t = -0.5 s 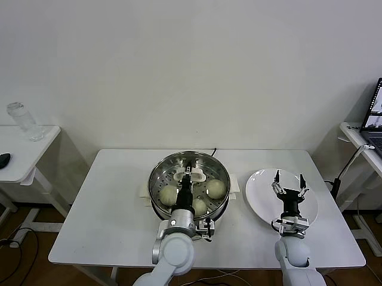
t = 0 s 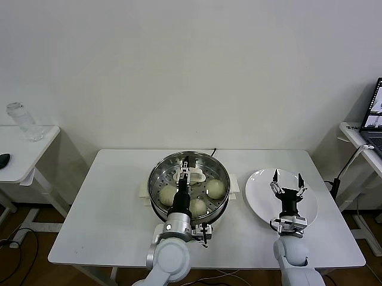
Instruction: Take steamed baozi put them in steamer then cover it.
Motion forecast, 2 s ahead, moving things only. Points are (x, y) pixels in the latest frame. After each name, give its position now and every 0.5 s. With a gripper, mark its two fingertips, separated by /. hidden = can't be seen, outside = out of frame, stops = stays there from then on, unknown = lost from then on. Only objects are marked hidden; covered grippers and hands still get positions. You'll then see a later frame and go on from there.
robot's left gripper: (187, 157)/(188, 169) (183, 156)/(188, 173) (162, 143)/(178, 162) (114, 146)/(141, 156) (90, 162)/(117, 166)
robot's right gripper: (301, 175)/(278, 170) (300, 173)/(277, 169) (299, 174)/(276, 170) (298, 176)/(275, 173) (297, 180)/(275, 177)

